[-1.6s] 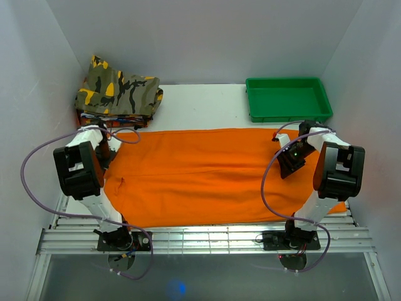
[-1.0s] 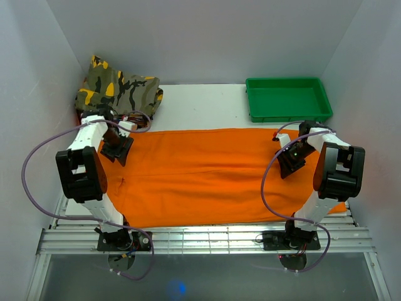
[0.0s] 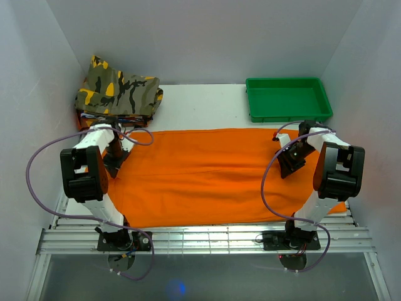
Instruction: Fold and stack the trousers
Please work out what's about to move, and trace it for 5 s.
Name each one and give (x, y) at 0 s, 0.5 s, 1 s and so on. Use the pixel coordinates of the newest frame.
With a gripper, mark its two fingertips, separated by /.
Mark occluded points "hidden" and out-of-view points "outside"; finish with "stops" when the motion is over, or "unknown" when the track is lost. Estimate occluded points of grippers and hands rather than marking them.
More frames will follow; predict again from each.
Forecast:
orange trousers: (219, 176) (217, 176) (216, 176) (216, 176) (216, 176) (214, 175) (213, 177) (213, 177) (213, 178) (213, 182) (213, 182)
robot's left gripper: (114, 177)/(114, 177) (89, 175)/(89, 175) (86, 143)/(95, 149) (133, 188)/(139, 196) (127, 199)/(131, 203) (103, 201)/(103, 201) (66, 192)/(85, 197) (87, 151)/(100, 152) (112, 152)/(120, 153) (105, 162)/(116, 164) (84, 116)/(100, 117)
robot's right gripper: (283, 177)/(288, 174) (284, 177)/(289, 174) (285, 176)/(291, 173) (279, 171)/(284, 167) (278, 177)/(283, 174) (279, 178)/(284, 175) (281, 178)/(286, 175) (286, 152)/(293, 148) (285, 157)/(290, 154) (289, 168)/(296, 162) (313, 135)/(330, 129)

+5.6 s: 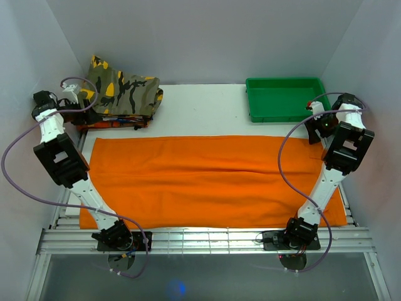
orange trousers: (213, 182) (213, 182) (213, 182) (213, 182) (213, 182) (213, 181) (211, 179) (212, 196) (212, 197) (210, 176) (209, 173)
robot's left gripper: (90, 118)/(102, 118) (86, 116)/(98, 117) (93, 126)/(100, 127) (98, 135)/(104, 136) (101, 137)/(103, 138) (102, 136)/(102, 136) (73, 150)/(73, 150) (81, 208)/(81, 208) (89, 199)/(89, 199) (84, 176)/(84, 176) (79, 161)/(79, 161)
robot's right gripper: (310, 143)/(321, 137) (312, 142)/(312, 142) (312, 142)/(312, 142) (312, 142)/(312, 142) (312, 142)/(312, 142) (313, 141)/(313, 141) (336, 146)/(336, 146) (330, 198)/(330, 198) (326, 194)/(327, 194) (317, 171)/(317, 171) (323, 163)/(323, 163)

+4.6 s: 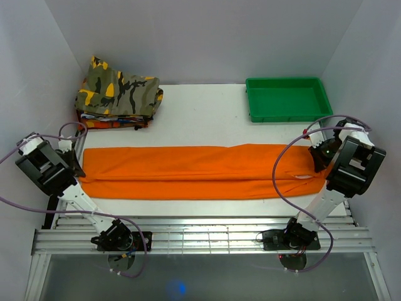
robot's left gripper: (84, 176)/(84, 176) (79, 161)/(79, 161) (79, 175)/(88, 175) (97, 154)/(107, 162) (123, 174)/(129, 178) (123, 185)/(127, 191) (123, 172)/(136, 182) (128, 173)/(137, 184) (98, 163)/(105, 173) (87, 171)/(94, 182) (85, 175)/(88, 181)
robot's right gripper: (317, 171)/(317, 171) (323, 163)/(323, 163) (316, 182)/(326, 172) (280, 169)/(286, 154) (256, 186)/(259, 177) (260, 187)/(261, 180) (225, 178)/(226, 172) (225, 190)/(225, 182) (227, 187)/(229, 170) (224, 185)/(226, 172) (226, 180)/(226, 179)

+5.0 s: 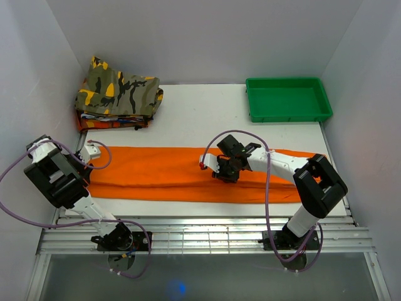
orange trousers: (208, 174) (207, 174) (204, 171) (199, 167) (197, 165) (198, 165) (198, 166) (201, 170) (206, 173) (208, 176) (208, 178)
robot's left gripper: (85, 174)/(90, 182) (85, 173)/(85, 173) (78, 141)/(78, 141) (79, 129)/(79, 129) (77, 119)/(77, 119) (76, 116)/(76, 116) (77, 118)/(77, 118) (77, 135)/(77, 135) (87, 174)/(87, 174) (88, 185)/(88, 185) (82, 175)/(82, 175)
robot's right gripper: (225, 181)/(226, 177) (226, 168)/(226, 168) (225, 154)/(225, 154) (226, 146)/(226, 146) (226, 140)/(226, 140) (227, 140)/(227, 140) (229, 144)/(229, 144) (230, 155)/(230, 155) (234, 176)/(234, 176) (233, 187)/(233, 187) (232, 181)/(232, 181)

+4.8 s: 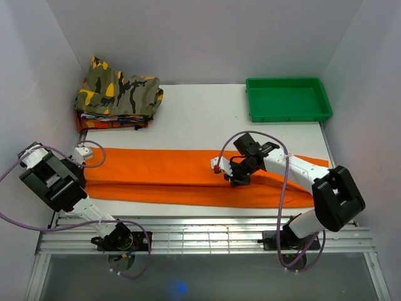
orange trousers: (208, 178) (207, 178) (208, 179) (210, 181) (211, 181) (212, 181) (208, 170) stops
robot's left gripper: (85, 182)/(85, 182) (75, 156)/(75, 156) (84, 174)/(84, 174) (87, 190)/(87, 190) (71, 174)/(82, 186) (97, 188)/(104, 191) (88, 166)/(103, 166) (89, 165)/(102, 157) (89, 176)/(94, 168) (81, 182)/(86, 174) (83, 177)/(86, 172)
robot's right gripper: (233, 186)/(233, 186) (228, 169)/(228, 169) (234, 189)/(234, 189) (233, 194)/(233, 194) (237, 199)/(237, 191) (229, 195)/(229, 191) (230, 180)/(231, 174) (185, 145)/(191, 129) (178, 167)/(180, 161) (196, 170)/(199, 164) (204, 170)/(207, 164)

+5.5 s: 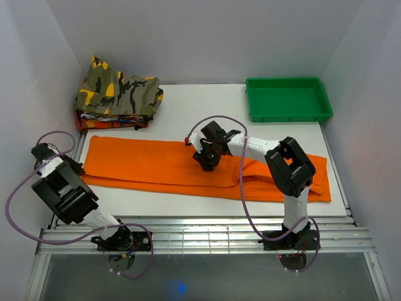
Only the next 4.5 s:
robot's left gripper: (83, 172)/(83, 172) (83, 171)/(83, 171) (83, 180)/(83, 180) (82, 186)/(82, 186) (81, 185)/(81, 185) (81, 185)/(81, 185) (81, 185)/(81, 185) (81, 185)/(81, 185) (81, 185)/(81, 185) (81, 180)/(81, 180)
robot's right gripper: (205, 170)/(207, 164) (205, 169)/(207, 164) (204, 169)/(207, 164) (201, 167)/(204, 162) (188, 175)/(190, 168) (187, 184)/(188, 174) (189, 174)/(189, 174) (187, 171)/(187, 171) (190, 188)/(190, 188) (190, 188)/(190, 188)

